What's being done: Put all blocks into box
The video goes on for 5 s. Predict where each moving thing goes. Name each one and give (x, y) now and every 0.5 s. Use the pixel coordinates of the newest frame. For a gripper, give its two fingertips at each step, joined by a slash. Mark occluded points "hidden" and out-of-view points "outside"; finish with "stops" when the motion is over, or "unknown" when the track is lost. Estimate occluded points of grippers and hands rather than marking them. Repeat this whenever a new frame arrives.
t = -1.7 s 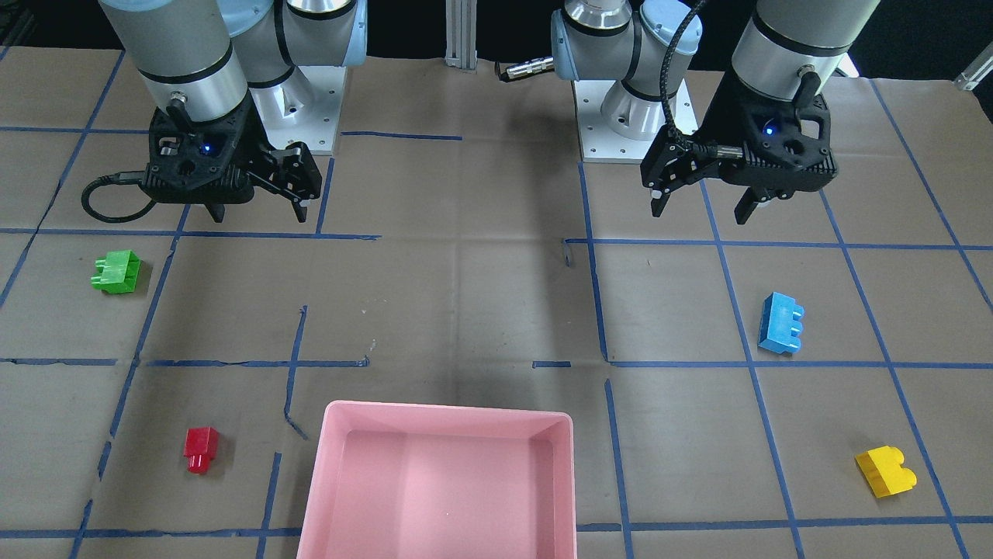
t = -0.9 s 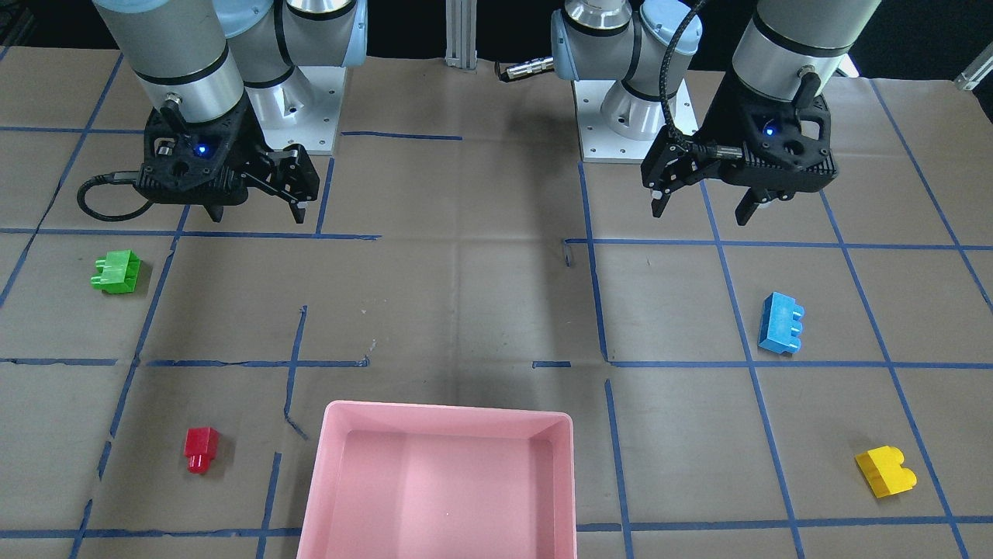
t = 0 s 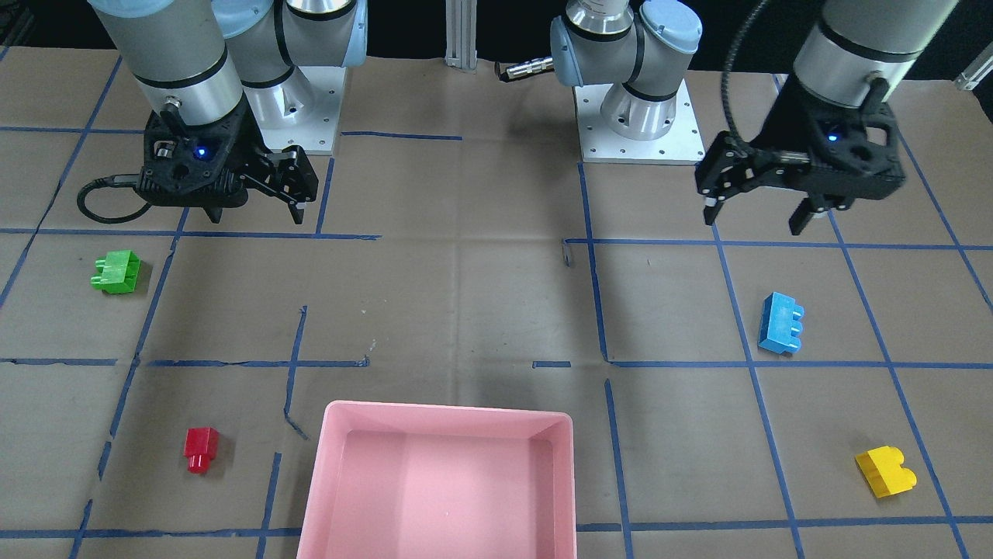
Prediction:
robot's left gripper: (789, 231)/(711, 222) (919, 228)/(848, 218) (925, 234)/(858, 212) (890, 262)/(832, 235) (865, 301)/(813, 274) (829, 327)/(777, 303) (811, 341)/(760, 319) (798, 343)/(748, 322) (798, 343)/(748, 320) (797, 343)/(749, 320) (789, 341)/(756, 326)
robot's right gripper: (298, 220)/(224, 218) (287, 219)/(212, 217) (185, 225)/(105, 227) (103, 243)/(24, 249) (105, 261)/(35, 263) (115, 273)/(55, 273) (130, 268)/(73, 271) (137, 273)/(81, 277) (138, 269)/(83, 274) (135, 269)/(93, 272) (132, 269)/(96, 272)

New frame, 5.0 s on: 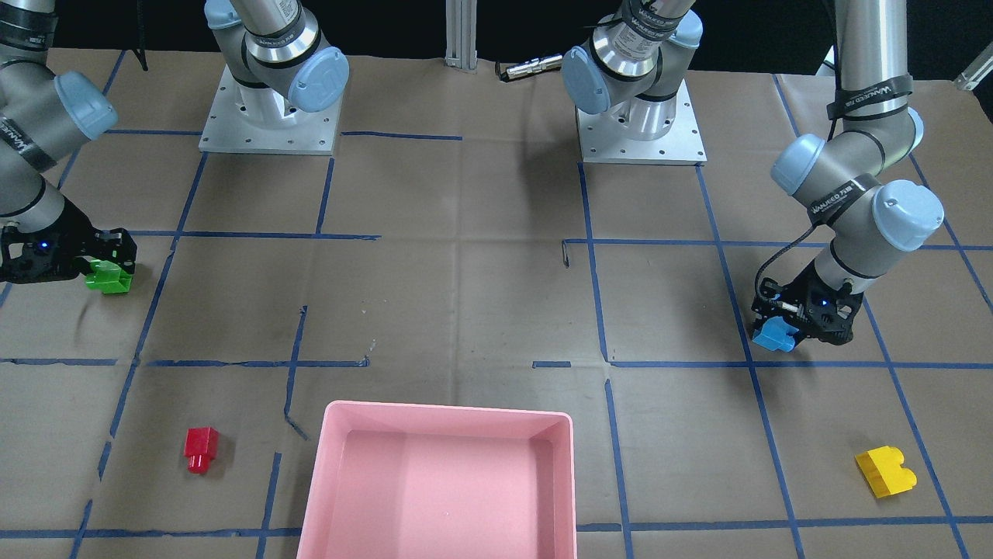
green block: (109, 275) (75, 277) (70, 291) (142, 340) (214, 390) (279, 431) (339, 465) (399, 499) (436, 520) stops
blue block: (776, 331) (796, 336) (803, 348) (771, 377) (739, 406) (691, 432) (626, 454) (562, 477) (520, 490) stops
robot's left gripper: (789, 341)/(756, 326) (810, 347)/(776, 333) (893, 362)/(851, 346) (899, 391)/(851, 380) (764, 433)/(719, 434) (622, 453)/(579, 463) (554, 466)/(511, 479) (555, 467)/(503, 483) (605, 472)/(538, 488) (788, 479)/(719, 485) (916, 477)/(850, 473)
robot's right gripper: (131, 269)/(94, 272) (89, 270)/(47, 274) (52, 296)/(3, 300) (87, 336)/(33, 338) (268, 396)/(220, 394) (402, 470)/(359, 462) (433, 476)/(372, 461) (362, 476)/(296, 465) (236, 455)/(163, 452) (210, 435)/(133, 439) (215, 428)/(144, 433)

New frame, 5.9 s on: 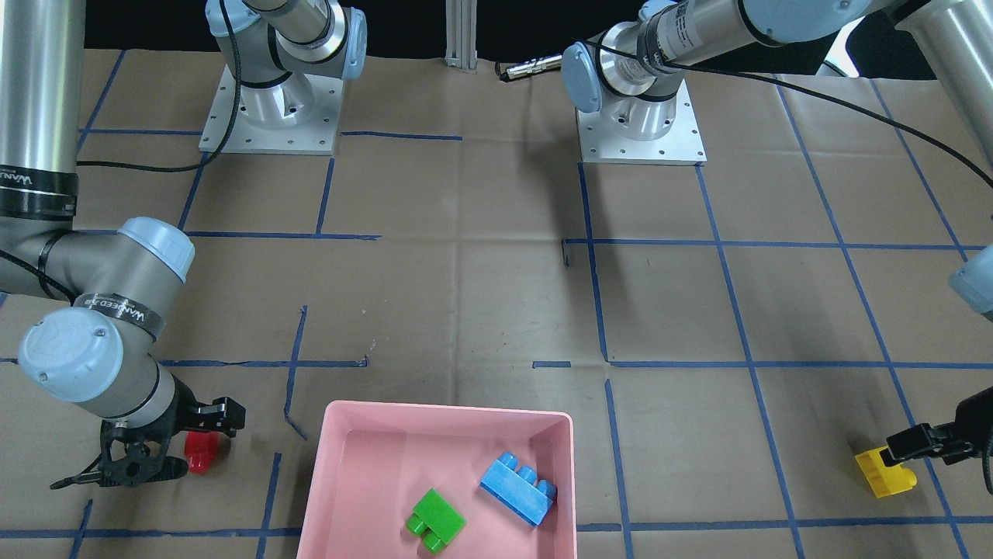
red block: (200, 449) (195, 450) (189, 451) (202, 454) (276, 465) (350, 478) (423, 493) (450, 490) (463, 481) (476, 472) hidden
yellow block: (886, 471) (886, 471) (886, 471) (886, 471) (886, 471) (884, 471) (881, 473) (861, 480) (837, 487) (813, 495) (691, 492)
robot's left gripper: (942, 457)/(888, 459) (937, 454)/(890, 465) (926, 455)/(880, 471) (925, 465)/(879, 481) (916, 466)/(872, 482) (899, 467)/(856, 481) (895, 468)/(858, 479) (903, 473)/(872, 481) (938, 479)/(900, 486) (834, 484)/(790, 493) (612, 458)/(570, 477)
robot's right gripper: (232, 430)/(170, 437) (232, 436)/(176, 442) (217, 433)/(193, 436) (190, 435)/(163, 439) (249, 441)/(221, 442) (412, 466)/(387, 465) (460, 479)/(435, 477) (442, 481)/(376, 480) (334, 426)/(260, 437) (288, 290)/(211, 299) (291, 186)/(214, 195)

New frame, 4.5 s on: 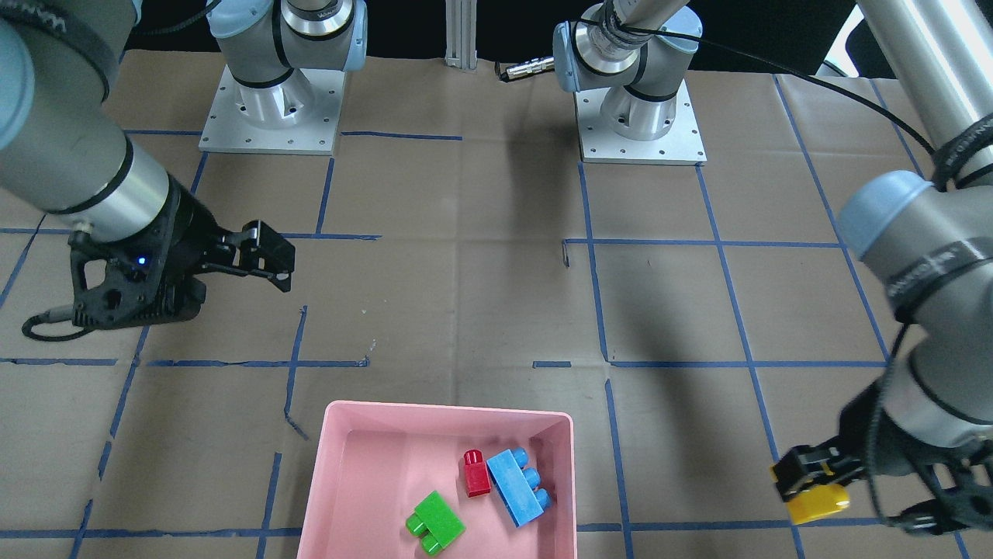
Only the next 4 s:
yellow block: (813, 495) (690, 492) (568, 489) (469, 484) (453, 477) (439, 471) stops
robot's left gripper: (832, 484)/(788, 493) (611, 458)/(569, 477) (497, 461)/(457, 482) (496, 463)/(449, 485) (599, 422)/(529, 438) (690, 309)/(615, 306) (730, 215)/(656, 203) (726, 197)/(651, 187) (723, 199)/(648, 188)
robot's right gripper: (288, 289)/(211, 299) (290, 186)/(214, 194) (279, 178)/(201, 176) (311, 201)/(234, 199) stops

